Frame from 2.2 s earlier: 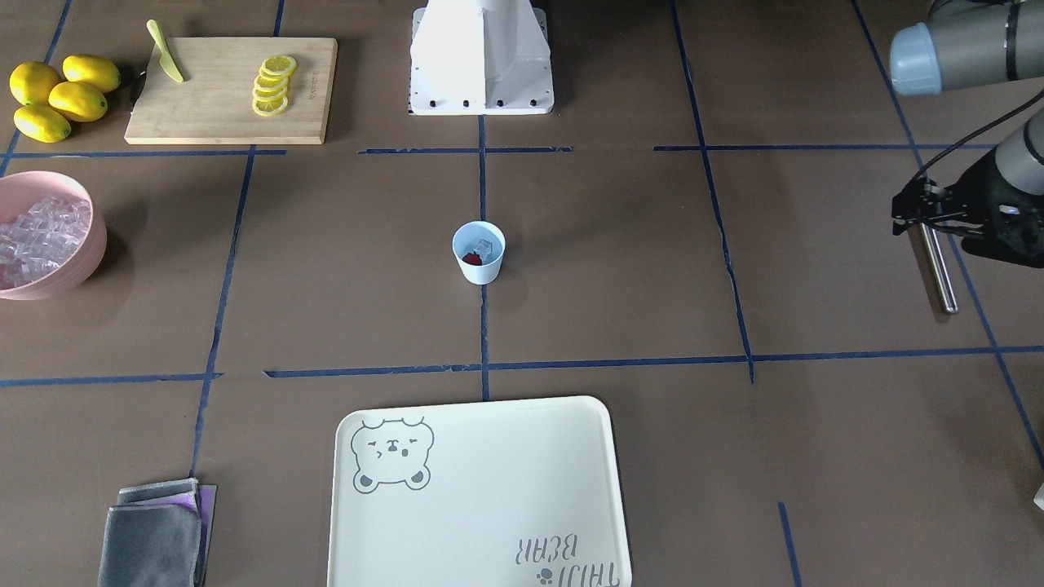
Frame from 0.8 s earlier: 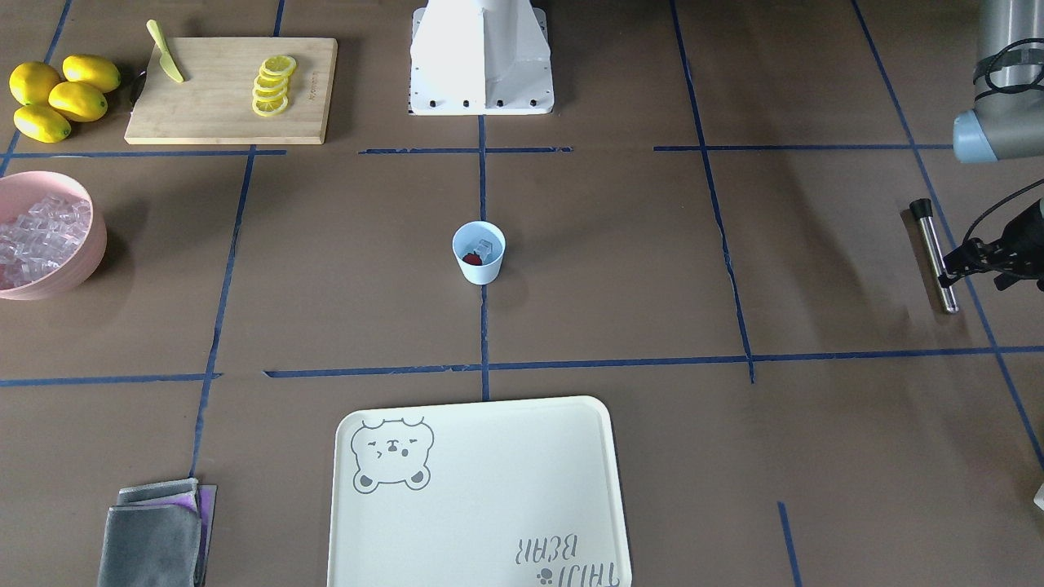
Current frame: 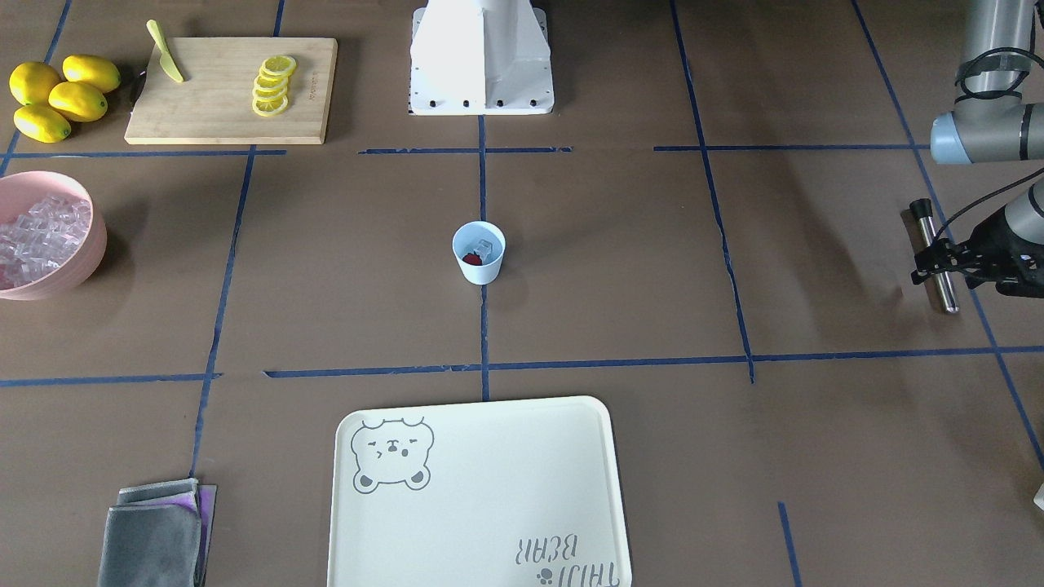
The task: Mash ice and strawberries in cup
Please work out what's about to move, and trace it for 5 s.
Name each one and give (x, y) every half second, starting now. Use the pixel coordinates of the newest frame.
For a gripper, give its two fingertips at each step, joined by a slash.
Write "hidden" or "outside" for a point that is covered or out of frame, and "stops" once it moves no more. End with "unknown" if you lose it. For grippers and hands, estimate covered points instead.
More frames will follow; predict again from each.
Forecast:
steel muddler with black tip: (935, 256) (934, 257) (932, 257) (919, 264) (861, 293) (774, 283) (652, 236) (521, 186) (470, 181) (474, 199) (481, 218)
robot's left gripper: (967, 284)/(915, 280) (963, 283)/(914, 279) (943, 284)/(925, 282) (936, 291)/(919, 287) (890, 318)/(870, 306) (743, 295)/(725, 275) (594, 235)/(582, 214) (500, 175)/(490, 157) (457, 175)/(447, 157) (464, 202)/(455, 185) (472, 216)/(462, 201)

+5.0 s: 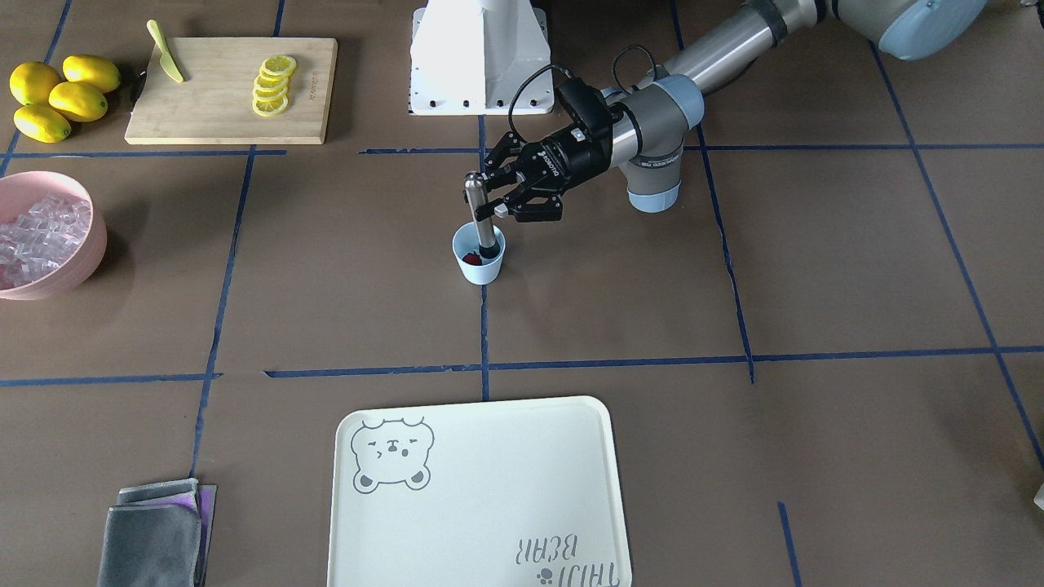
steel muddler with black tip: (481, 218) (464, 194) (449, 173) (489, 200) (540, 227) (678, 245) (816, 263) (889, 261) (920, 244) (928, 264) (928, 270)
robot's left gripper: (472, 216)/(462, 201) (459, 205)/(450, 188) (434, 169)/(422, 151) (463, 205)/(448, 190) (572, 270)/(553, 258) (737, 305)/(713, 297) (890, 292)/(864, 291) (923, 257)/(901, 257) (935, 268)/(915, 269) (940, 294)/(922, 294) (957, 293)/(912, 293)

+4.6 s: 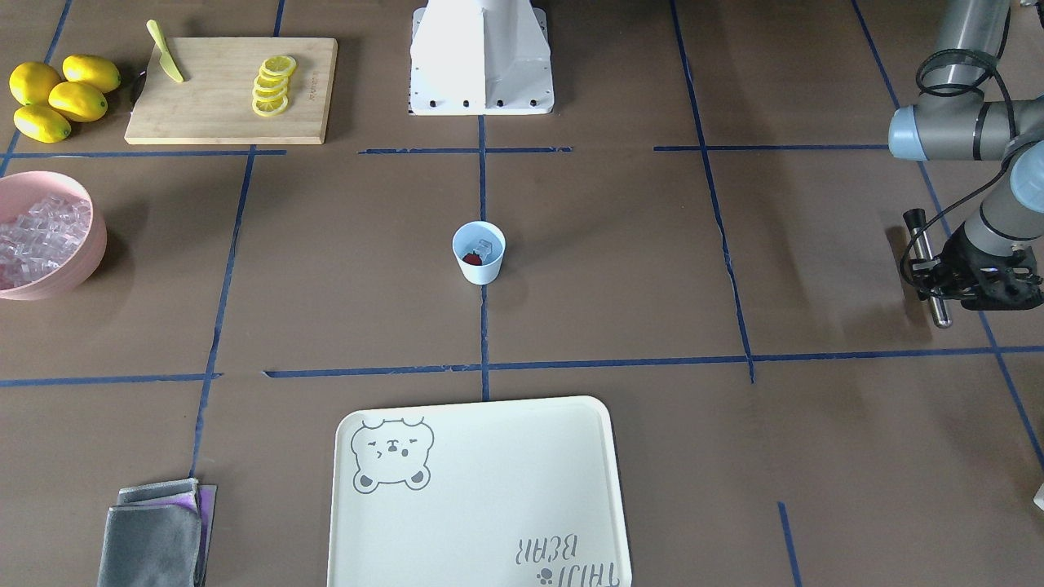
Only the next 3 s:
robot's left gripper: (941, 295)/(923, 295) (959, 292)/(910, 291) (1037, 281)/(973, 275) outside outside outside outside

